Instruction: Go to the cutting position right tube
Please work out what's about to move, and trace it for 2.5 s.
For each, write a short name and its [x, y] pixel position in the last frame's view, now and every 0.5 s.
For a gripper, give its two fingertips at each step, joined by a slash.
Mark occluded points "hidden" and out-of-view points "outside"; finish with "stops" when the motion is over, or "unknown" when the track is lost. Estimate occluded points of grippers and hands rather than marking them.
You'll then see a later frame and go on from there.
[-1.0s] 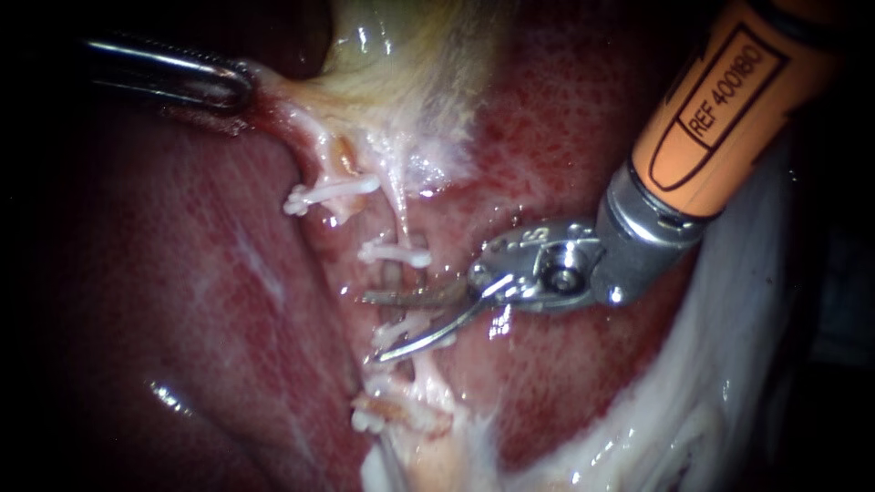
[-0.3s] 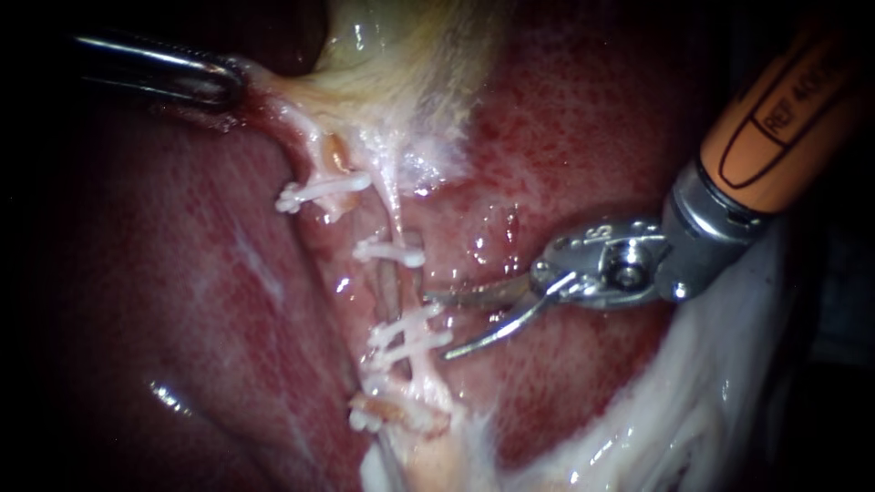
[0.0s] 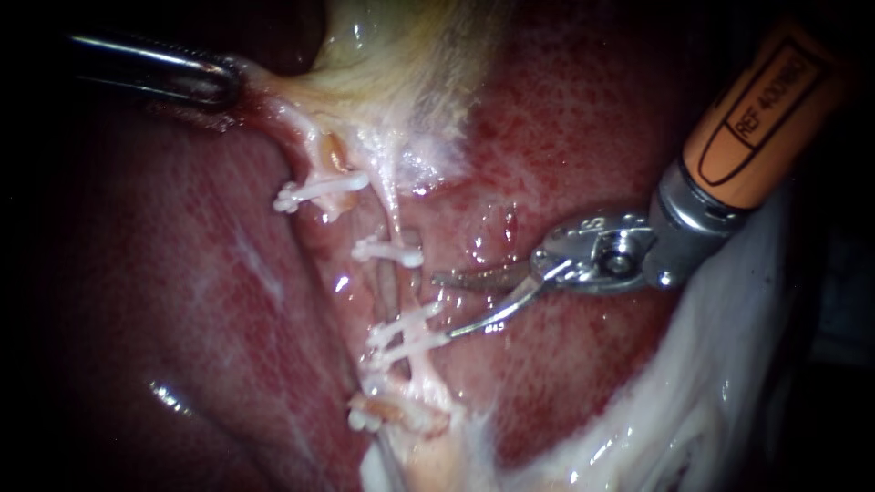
thin tube with white clips: [406, 277] [406, 277] [403, 277] [384, 279] stops
right gripper: [431, 279]/[442, 338] [409, 261]/[417, 314] [369, 287]/[377, 340] [317, 287]/[336, 336] [299, 291]/[319, 343] [295, 290]/[314, 343]

